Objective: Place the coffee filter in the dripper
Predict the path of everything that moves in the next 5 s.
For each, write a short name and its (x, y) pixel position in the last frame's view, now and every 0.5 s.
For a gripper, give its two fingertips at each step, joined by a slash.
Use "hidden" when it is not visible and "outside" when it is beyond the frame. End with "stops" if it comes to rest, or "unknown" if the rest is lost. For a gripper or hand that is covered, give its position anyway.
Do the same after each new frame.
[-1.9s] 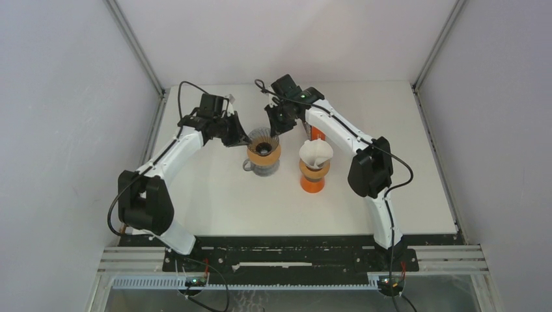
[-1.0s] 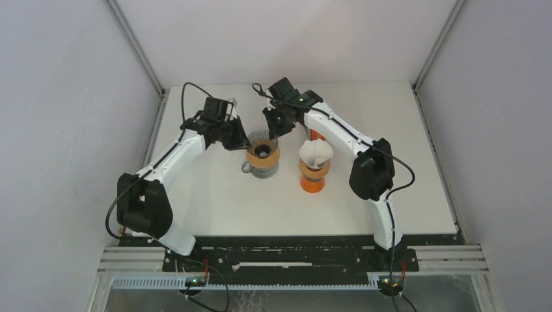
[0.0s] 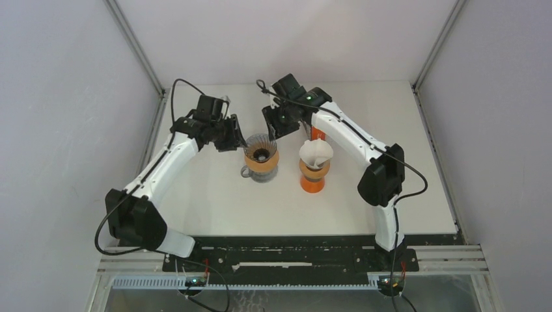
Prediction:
robot's left gripper: (237, 148)/(246, 145) (205, 139)/(224, 135) (173, 156)/(201, 150) (165, 160)/(194, 154) stops
robot's right gripper: (270, 139)/(280, 135) (284, 121)/(298, 115) (304, 106)/(318, 101) (309, 106)/(318, 103) (312, 107)/(317, 105) (316, 107)/(316, 107) (317, 104)/(317, 104) (315, 103)/(315, 103) (312, 106)/(314, 105) (314, 111)/(319, 109) (313, 115)/(317, 113)

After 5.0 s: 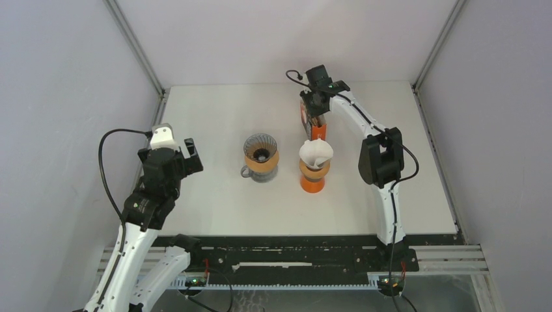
robot's right gripper: (313, 115)/(318, 112) (316, 114)/(316, 114) (317, 109)/(317, 109) (315, 111)/(315, 111) (317, 106)/(318, 106) (316, 106)/(316, 106) (315, 108)/(315, 108) (313, 103)/(316, 102) (315, 106)/(319, 104) (321, 102)/(331, 100) (317, 113)/(324, 111)

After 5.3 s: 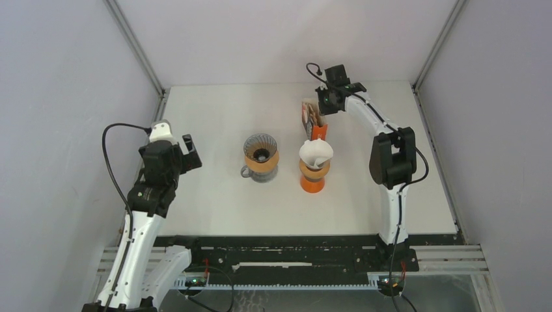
orange filter box: (314, 122) (330, 129) (347, 137) stops
brown paper coffee filter: (317, 116) (333, 124) (351, 132) (355, 134) stops
robot's right gripper: (323, 112)/(323, 112) (352, 124)/(352, 124) (358, 128)/(361, 127) (352, 122)/(356, 122) (351, 130)/(355, 129) (351, 132)/(355, 132) (352, 133)/(354, 133) (353, 133)/(353, 133) (356, 127)/(356, 127) stops

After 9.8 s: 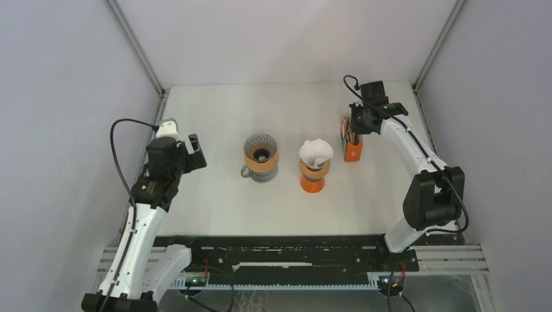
brown paper coffee filter: (354, 133) (351, 113) (348, 94) (307, 96) (274, 115) (255, 133) (252, 141) (254, 142) (254, 144) (250, 144) (247, 145)
robot's left gripper: (173, 159)/(200, 153) (176, 157)/(202, 152) (191, 153)/(214, 148) (209, 143)/(224, 135) (228, 140)/(233, 132) (238, 146)/(237, 136) (238, 145)/(235, 136) (238, 142)/(236, 138) (236, 142)/(236, 142) (236, 146)/(236, 146) (241, 142)/(241, 142)
robot's right gripper: (354, 131)/(354, 131) (360, 122)/(360, 122) (352, 109)/(352, 109) (320, 102)/(320, 102) (294, 114)/(294, 114) (276, 129)/(276, 129) (270, 139)/(270, 139) (269, 140)/(269, 140) (267, 143)/(267, 143) (264, 163)/(268, 155) (266, 156)/(274, 143)

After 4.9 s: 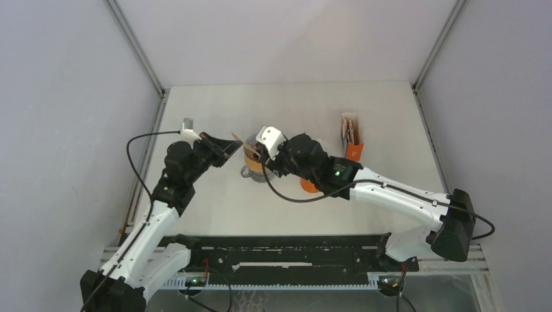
robot's left gripper: (241, 142)/(241, 142) (243, 146)/(243, 146) (247, 152)/(247, 152) stops
robot's right gripper: (265, 159)/(273, 146) (259, 156)/(268, 144) (257, 158)/(268, 145) (252, 161)/(262, 149) (251, 161)/(260, 150) (252, 161)/(261, 149) (255, 158)/(265, 147) (258, 158)/(267, 146) (265, 165)/(273, 152) stops

